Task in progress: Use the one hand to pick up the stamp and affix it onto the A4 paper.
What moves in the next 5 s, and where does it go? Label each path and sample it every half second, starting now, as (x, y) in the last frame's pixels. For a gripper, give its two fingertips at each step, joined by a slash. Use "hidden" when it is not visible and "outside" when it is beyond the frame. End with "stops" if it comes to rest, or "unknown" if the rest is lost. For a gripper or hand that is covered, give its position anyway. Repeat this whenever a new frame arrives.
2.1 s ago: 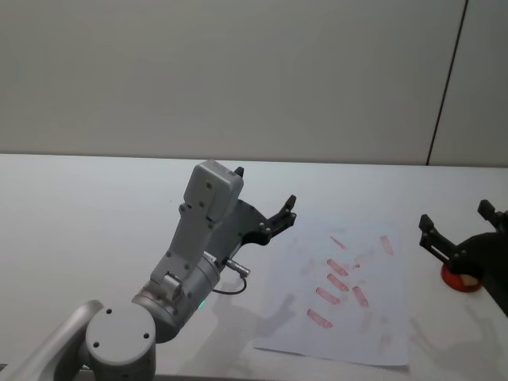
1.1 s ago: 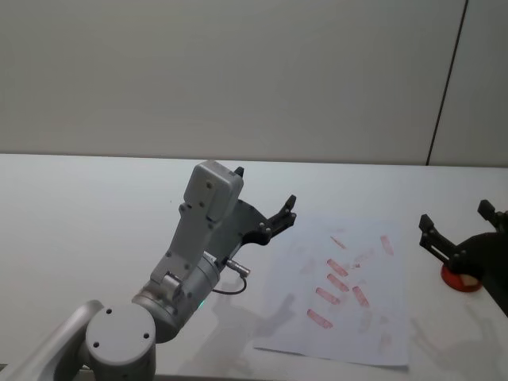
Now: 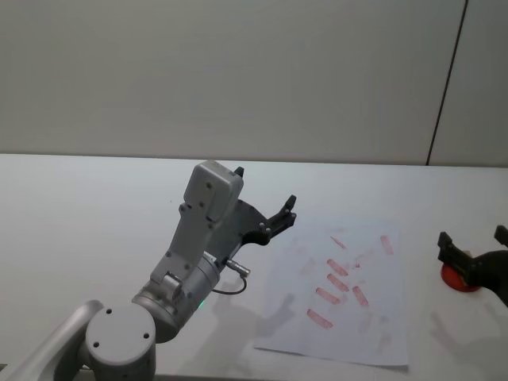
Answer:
robot's right gripper: (440, 237)/(493, 229) (451, 240)/(502, 236) (456, 248)/(506, 247) (453, 252)/(502, 254) (449, 255)/(496, 257) (443, 255)/(490, 256) (439, 259)/(485, 261) (438, 262)/(484, 265) (443, 262)/(477, 265) (455, 264)/(467, 265) (455, 264)/(466, 265)

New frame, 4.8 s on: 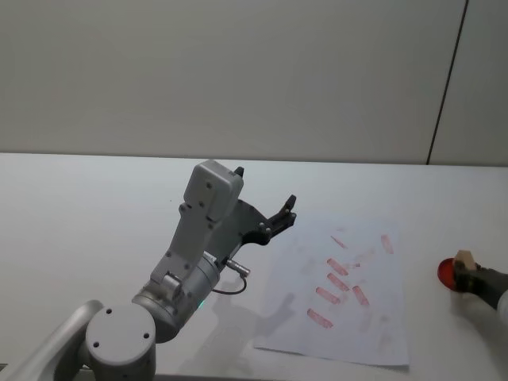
wooden block stamp: (464, 268) (465, 263) (465, 259) (465, 260) (462, 262) (463, 266) (462, 270) (462, 271) (460, 264) (451, 250) (433, 234)
robot's right gripper: (455, 264)/(466, 265) (456, 263)/(466, 264) (457, 255)/(468, 255) (456, 258)/(467, 258) (454, 259)/(464, 259) (455, 263)/(465, 263) (453, 268)/(464, 268) (452, 270)/(463, 270) (452, 262)/(462, 261) (448, 249)/(458, 248) (426, 234)/(436, 233)

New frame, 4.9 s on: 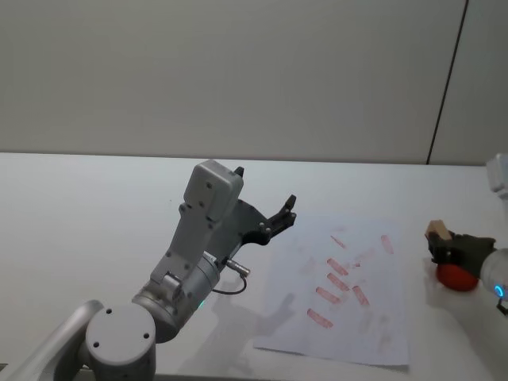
wooden block stamp: (439, 237) (410, 224) (384, 213) (378, 214) (379, 214) (374, 216) (368, 217) (364, 221) (362, 228) (360, 234) (359, 238)
robot's right gripper: (431, 236)/(441, 235) (403, 225)/(413, 224) (376, 215)/(386, 212) (370, 219)/(379, 216) (372, 217)/(381, 214) (367, 211)/(375, 208) (363, 217)/(372, 214) (356, 223)/(364, 219) (355, 230)/(363, 226) (353, 237)/(361, 233) (353, 241)/(360, 237)

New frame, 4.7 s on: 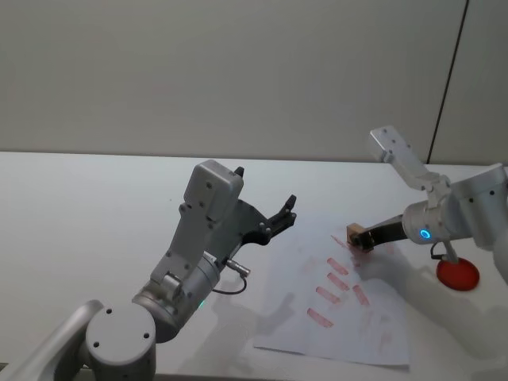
wooden block stamp: (359, 237) (359, 240) (360, 241) (362, 244) (363, 250) (360, 248) (354, 222) (363, 209) (399, 223) (438, 234) (465, 243)
robot's right gripper: (353, 239)/(361, 235) (353, 242)/(361, 238) (354, 244)/(362, 240) (356, 251)/(364, 247) (357, 258)/(365, 255) (355, 257)/(363, 253) (347, 227)/(356, 224) (354, 212)/(362, 208) (390, 230)/(398, 227) (431, 239)/(440, 236) (457, 245)/(466, 242)

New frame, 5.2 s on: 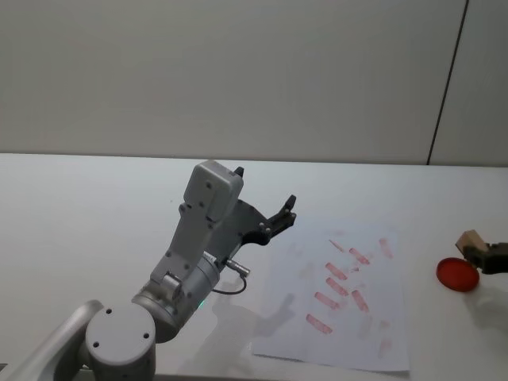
wooden block stamp: (473, 247) (479, 251) (474, 259) (471, 260) (470, 260) (469, 264) stops
robot's right gripper: (464, 251)/(473, 248) (470, 255)/(479, 252) (465, 261)/(474, 258) (462, 264)/(471, 261) (461, 263)/(470, 260) (458, 263)/(470, 259) (449, 266)/(478, 255) (444, 265)/(482, 251) (437, 245)/(475, 229) (426, 219)/(466, 198) (416, 199)/(458, 175)

